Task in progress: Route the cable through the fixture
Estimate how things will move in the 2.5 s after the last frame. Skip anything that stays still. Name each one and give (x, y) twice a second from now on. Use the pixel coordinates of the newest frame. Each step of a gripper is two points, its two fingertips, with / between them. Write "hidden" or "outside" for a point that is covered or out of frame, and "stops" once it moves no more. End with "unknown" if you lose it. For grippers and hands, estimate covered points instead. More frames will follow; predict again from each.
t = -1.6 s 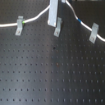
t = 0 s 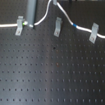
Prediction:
white cable: (51, 2) (53, 5) (54, 8) (54, 9) stops
robot gripper: (55, 5)/(56, 3) (61, 5)/(62, 4) (61, 10)/(62, 8) (59, 12)/(60, 10) (57, 12)/(58, 10) (55, 13)/(56, 11)

